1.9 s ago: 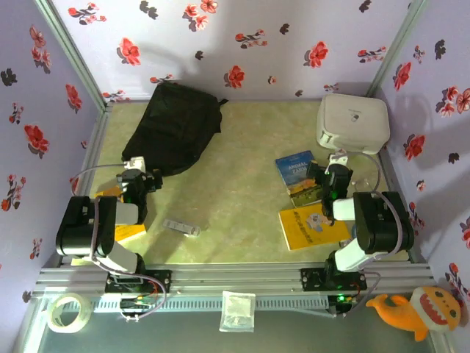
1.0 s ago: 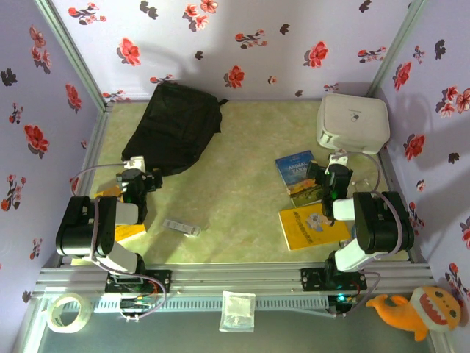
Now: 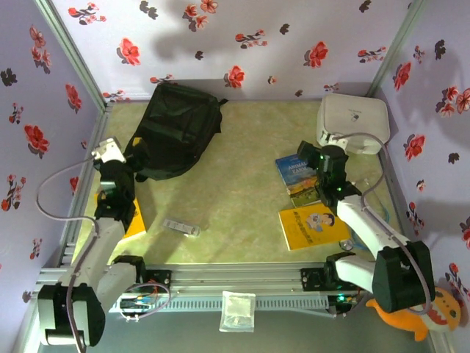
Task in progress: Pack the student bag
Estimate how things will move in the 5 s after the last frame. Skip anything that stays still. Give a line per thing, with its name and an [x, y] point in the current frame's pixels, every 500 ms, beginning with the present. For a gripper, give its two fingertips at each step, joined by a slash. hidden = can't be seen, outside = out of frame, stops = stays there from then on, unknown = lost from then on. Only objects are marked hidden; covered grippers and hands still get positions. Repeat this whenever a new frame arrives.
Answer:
black backpack: [175, 131] [175, 131] [175, 131] [193, 141] [202, 146] [203, 147] [204, 147] [205, 148] [206, 148] stops
robot's left gripper: [108, 151]/[136, 140] [147, 135]/[169, 125] [183, 134]/[203, 128] [219, 151]/[239, 149] [218, 154]/[237, 150] [199, 165]/[216, 162] [213, 174]/[222, 174] [224, 174]/[231, 174] [227, 175]/[227, 175] [227, 169]/[227, 169] [217, 178]/[217, 178]
robot's right gripper: [308, 143]/[333, 152] [267, 145]/[288, 154] [251, 152]/[270, 162] [257, 155]/[276, 166] [259, 153]/[278, 163] [234, 154]/[244, 161] [240, 157]/[244, 159] stops

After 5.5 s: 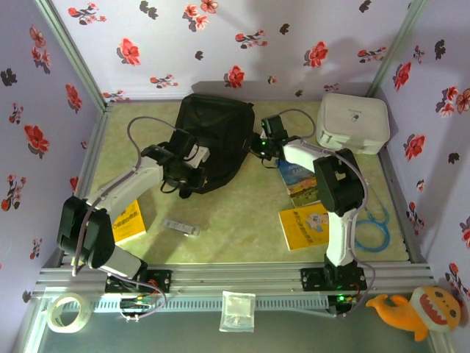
black backpack: [212, 143] [215, 145] [218, 144] [221, 143] [222, 143] [226, 145] [228, 146] [227, 146] [230, 144] [231, 144] [233, 143]
robot's left gripper: [201, 182]/[201, 182] [223, 180]/[223, 180] [236, 180]/[236, 180] [211, 184]/[211, 184] [214, 183]/[214, 183] [231, 183]/[231, 183] [223, 188]/[223, 188] [215, 190]/[215, 190] [213, 186]/[213, 186] stops
robot's right gripper: [247, 147]/[250, 149] [243, 164]/[252, 174] [247, 170]/[250, 173] [260, 162]/[262, 164] [263, 156]/[271, 166] [251, 171]/[260, 185] [257, 177]/[260, 181] [261, 178]/[262, 180] [263, 178]/[264, 179] stops

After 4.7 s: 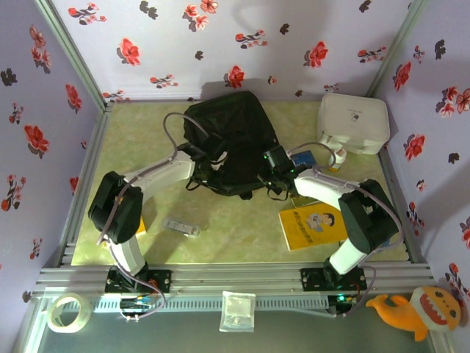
black backpack: [232, 143] [234, 142] [236, 141] [237, 141] [238, 142] [238, 143] [231, 141] [213, 138] [202, 135] stops
blue Animal Farm book: [302, 179] [303, 179] [304, 179] [305, 179] [305, 179] [305, 179] [305, 179] [305, 179] [305, 179] [299, 179] [287, 177]
robot's left gripper: [212, 182]/[212, 182] [212, 181]/[212, 181] [219, 178]/[219, 178] [229, 178]/[229, 178] [220, 184]/[220, 184] [217, 180]/[217, 180] [203, 168]/[203, 168] [177, 166]/[179, 166] [155, 157]/[176, 153] [181, 158]/[205, 152] [224, 161]/[244, 158]
robot's right gripper: [264, 177]/[265, 178] [266, 177]/[267, 178] [264, 169]/[274, 180] [252, 174]/[262, 189] [259, 181]/[260, 183] [261, 179]/[262, 180] [259, 175]/[260, 177] [235, 165]/[241, 169] [274, 157]/[293, 167] [290, 177]/[308, 188] [276, 169]/[290, 181]

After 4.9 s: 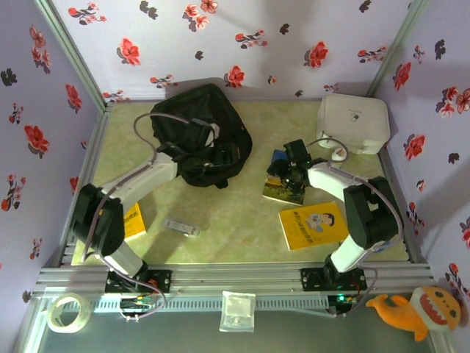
blue Animal Farm book: [287, 177] [287, 177] [287, 177] [287, 177] [288, 176] [289, 174] [284, 169] [258, 142] [232, 115] stops
robot's left gripper: [214, 158]/[235, 155] [251, 169]/[265, 168] [261, 177]/[272, 177] [267, 181]/[276, 180] [271, 181]/[275, 180] [275, 179]/[278, 177] [279, 176]/[281, 175] [247, 143]/[248, 142] [231, 129]/[232, 128] [228, 126]/[229, 125] [228, 125]/[229, 124]
robot's right gripper: [273, 172]/[287, 184] [296, 175]/[304, 181] [296, 180]/[303, 185] [296, 179]/[303, 185] [297, 177]/[303, 183] [297, 175]/[303, 182] [294, 171]/[300, 178] [278, 146]/[285, 160] [251, 130]/[251, 145] [241, 130]/[240, 143] [241, 124]/[239, 132]

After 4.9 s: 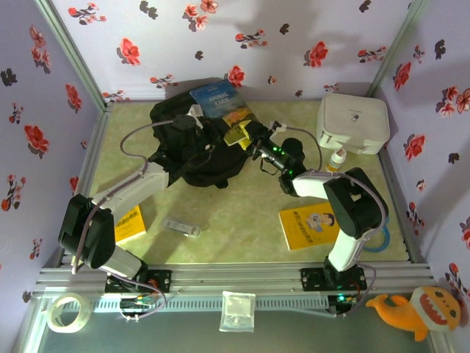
blue Animal Farm book: [225, 112] [246, 119] [266, 131] [271, 143] [272, 145] [272, 145] [274, 144] [276, 141] [285, 142] [262, 147] [236, 143]
robot's left gripper: [228, 125]/[229, 123] [216, 134]/[224, 124] [196, 147]/[219, 153] [200, 163]/[211, 176] [205, 162]/[212, 174] [207, 161]/[211, 169] [211, 167]/[213, 173] [213, 144]/[214, 145] [212, 128]/[212, 129] [212, 126]/[213, 126] [216, 128]/[217, 128]
robot's right gripper: [241, 125]/[238, 133] [248, 127]/[248, 129] [278, 140]/[279, 142] [280, 149]/[281, 150] [280, 151]/[281, 152] [280, 151]/[282, 152] [280, 152]/[282, 154] [286, 148]/[287, 150] [298, 154]/[298, 156] [273, 162]/[274, 163] [251, 157]/[252, 158]

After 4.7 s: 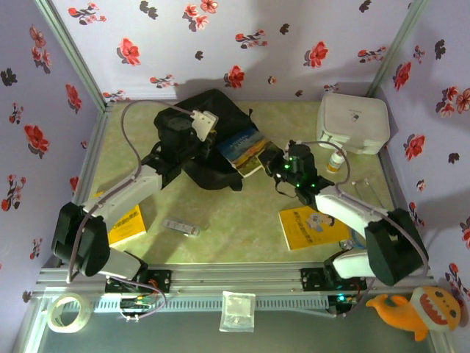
black backpack: [210, 138] [211, 137] [211, 137] [212, 140] [215, 141] [213, 139] [213, 140] [214, 142] [214, 144] [213, 148] [213, 149]
blue Animal Farm book: [243, 149] [231, 138] [223, 133] [222, 137] [221, 138] [216, 135] [215, 138] [217, 144] [217, 144] hidden hidden
robot's left gripper: [212, 129]/[213, 130] [218, 128]/[218, 129] [220, 128]/[220, 129] [223, 132]/[223, 132] [228, 138]/[228, 138] [227, 133]/[228, 133] [223, 131]/[224, 131] [223, 136]/[224, 136] [211, 150]/[213, 151] [187, 155]/[210, 168] [201, 146]/[225, 152]
robot's right gripper: [259, 155]/[259, 157] [244, 142]/[244, 144] [233, 138]/[233, 140] [232, 141]/[233, 143] [234, 140]/[235, 143] [223, 135]/[224, 137] [225, 137]/[228, 147] [234, 136]/[238, 149] [263, 144]/[274, 157] [302, 186]/[318, 200] [303, 196]/[317, 212]

